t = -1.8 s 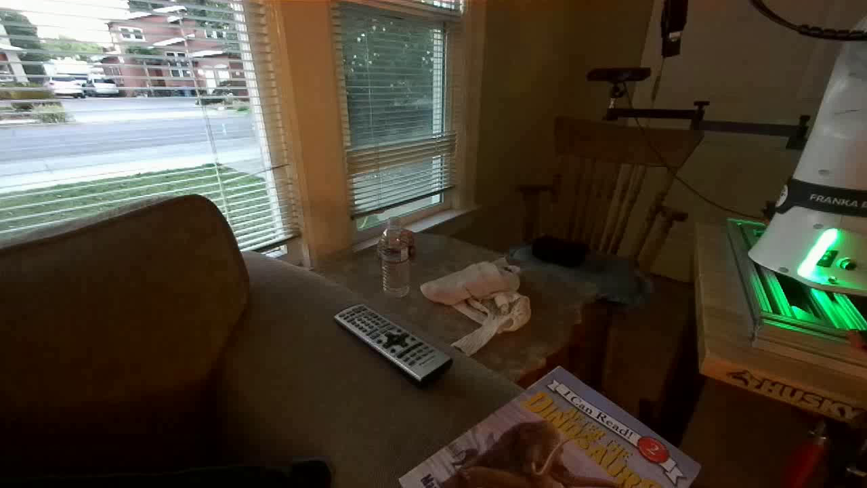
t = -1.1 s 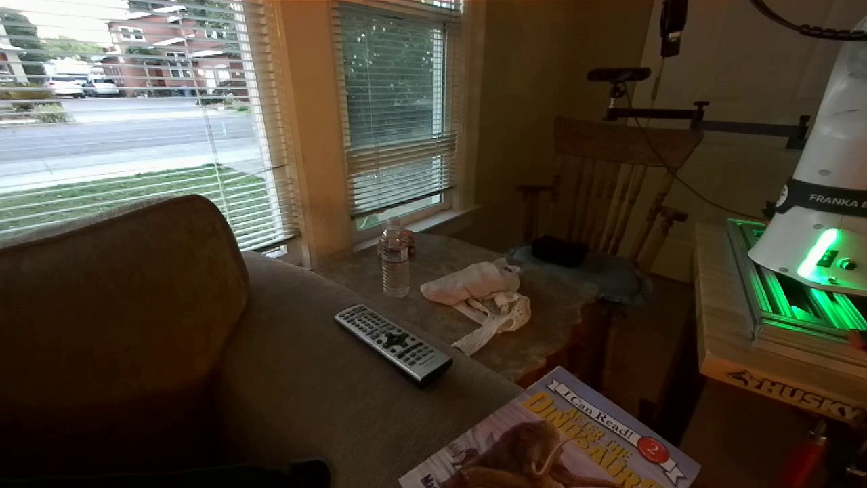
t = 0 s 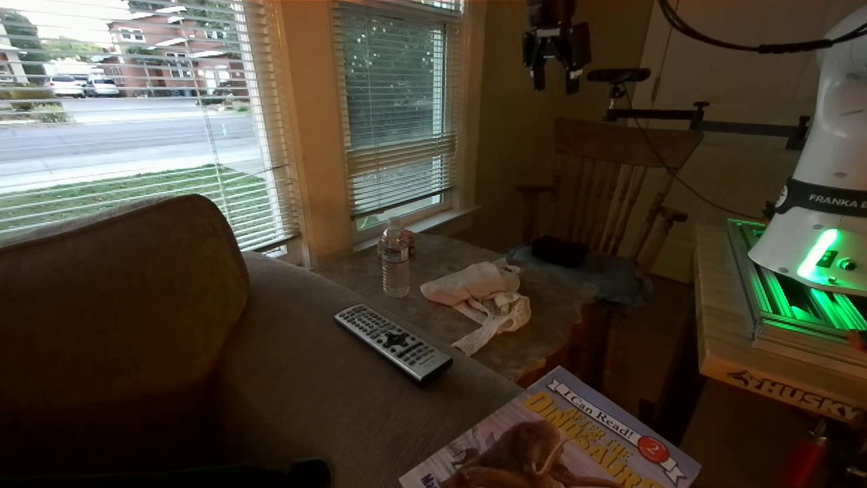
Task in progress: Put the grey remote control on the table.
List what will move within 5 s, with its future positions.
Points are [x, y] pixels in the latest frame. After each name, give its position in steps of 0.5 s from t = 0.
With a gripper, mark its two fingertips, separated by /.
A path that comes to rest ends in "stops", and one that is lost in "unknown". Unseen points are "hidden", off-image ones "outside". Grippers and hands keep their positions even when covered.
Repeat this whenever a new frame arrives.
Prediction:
gripper: [540, 88]/[570, 92] [532, 96]/[562, 100] [532, 96]/[562, 100] [506, 111]/[535, 116] [448, 156]/[474, 161] [423, 168]/[447, 174] [419, 172]/[442, 177] [410, 187]/[440, 190] [385, 223]/[424, 221] [367, 244]/[413, 233] [376, 260]/[421, 238]

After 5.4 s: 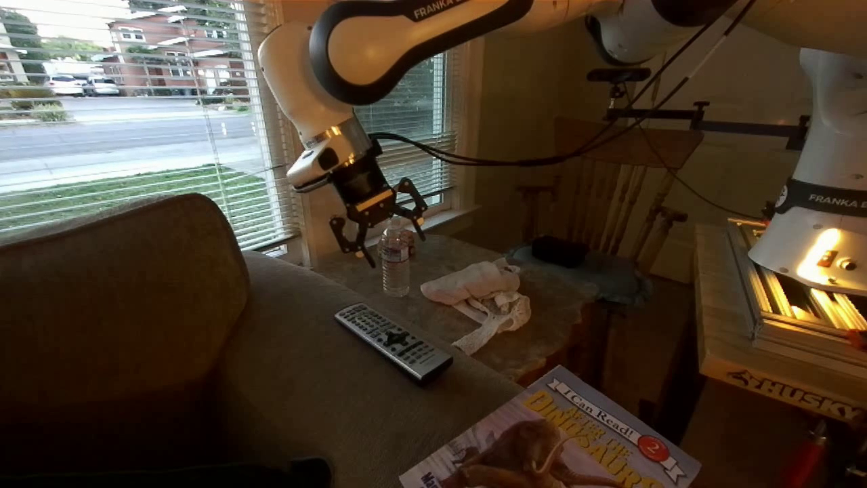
grey remote control: [393, 343] [393, 343] [393, 343] [393, 343] [393, 343] [393, 343] [393, 343] [393, 343] [389, 343] [369, 319] [335, 274]
gripper: [377, 262]/[421, 238] [375, 280]/[419, 253] [349, 296]/[397, 270] [328, 306]/[379, 282] [326, 322]/[377, 297] [319, 330]/[373, 304] [334, 329]/[387, 299] [342, 337]/[393, 307] [347, 339]/[381, 319] [359, 320]/[367, 315] [332, 249]/[341, 247]

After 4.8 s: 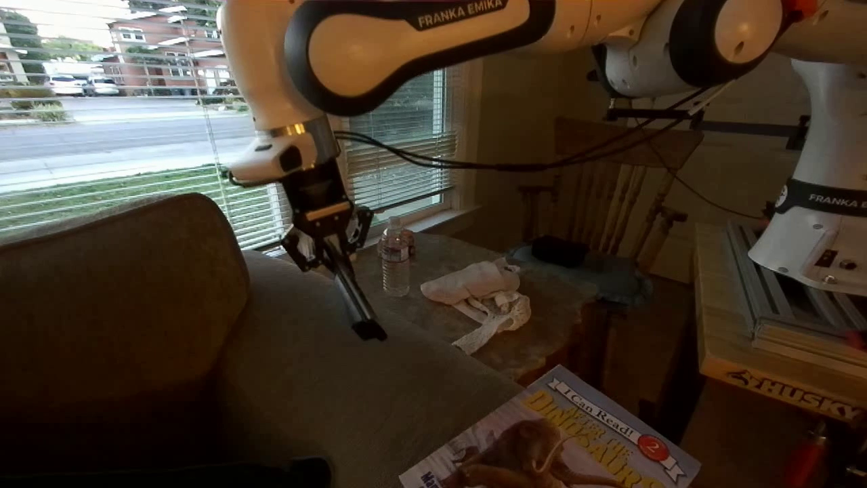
grey remote control: [351, 289] [312, 251] [272, 214] [261, 206] [249, 198] [232, 194] [215, 190] [214, 190] [264, 165] [282, 125] [287, 103]
gripper: [342, 277]/[351, 274] [321, 220]/[330, 219] [304, 204]/[312, 205] [305, 206]/[313, 207] [297, 192]/[303, 194] [279, 192]/[281, 196] [272, 198]/[272, 202] [272, 197]/[272, 201] [312, 176]/[311, 180] [335, 129]/[330, 133] [330, 109]/[323, 112]

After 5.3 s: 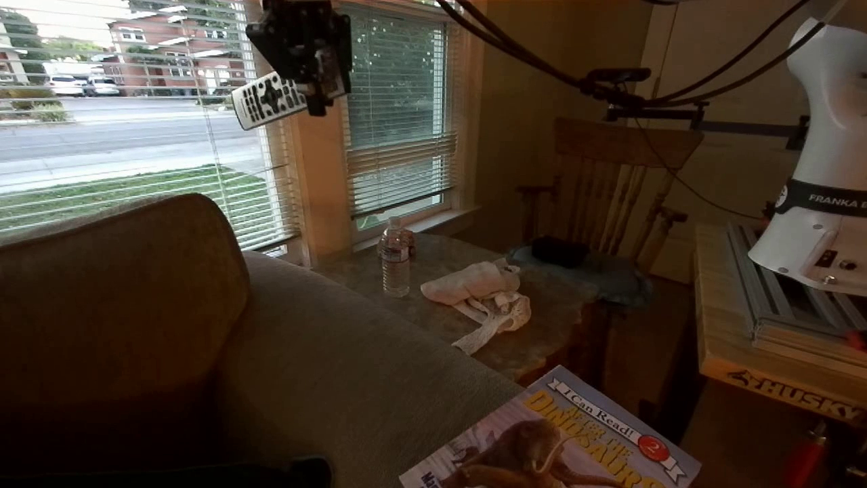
grey remote control: [289, 94] [276, 81] [263, 69] [248, 72] [222, 83] [203, 69] [242, 52] [284, 35] [294, 22] hidden hidden
gripper: [328, 107]/[320, 110] [294, 91]/[282, 92] [271, 81]/[257, 81] [280, 99]/[268, 100] [279, 105]/[270, 107] [283, 92]/[279, 93] [325, 56]/[326, 55] [384, 35]/[385, 35] [381, 34]/[381, 35] outside outside

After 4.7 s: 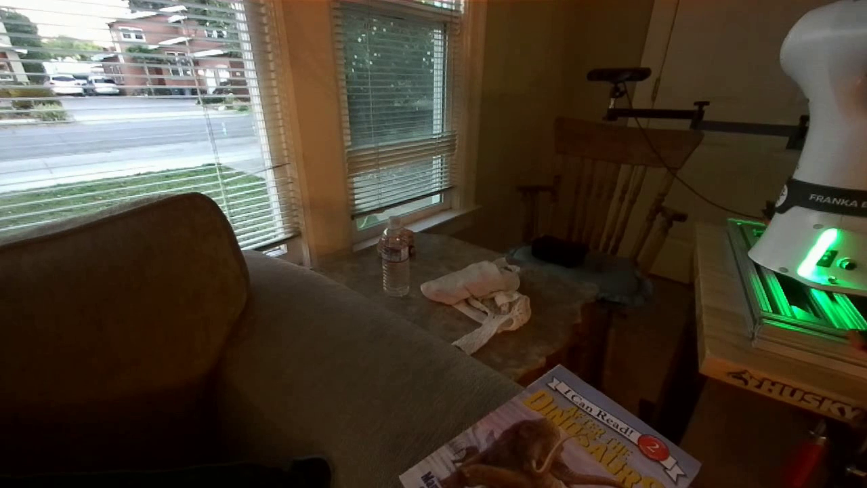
grey remote control: hidden hidden hidden [303, 0] [301, 0] [308, 0] [368, 0] [399, 0] [407, 6] [442, 10] [464, 3]
gripper: outside outside outside outside outside outside outside outside [428, 6]/[416, 10] outside/[463, 6] outside

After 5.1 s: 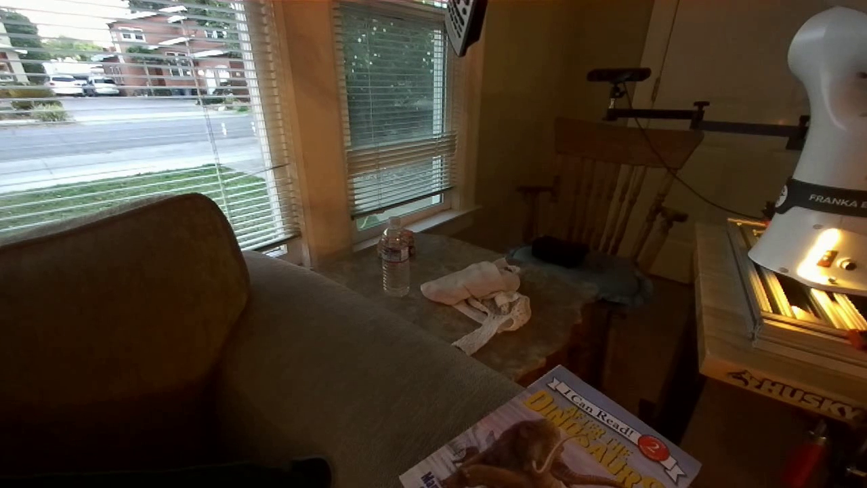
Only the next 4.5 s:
grey remote control: [469, 0] [473, 0] hidden hidden [458, 0] [418, 32] [410, 68] [422, 108] [442, 173] [453, 201]
gripper: outside outside outside outside outside [409, 50]/[396, 56] [408, 95]/[398, 100] [413, 119]/[405, 124] [432, 204]/[429, 207] [440, 226]/[437, 229]

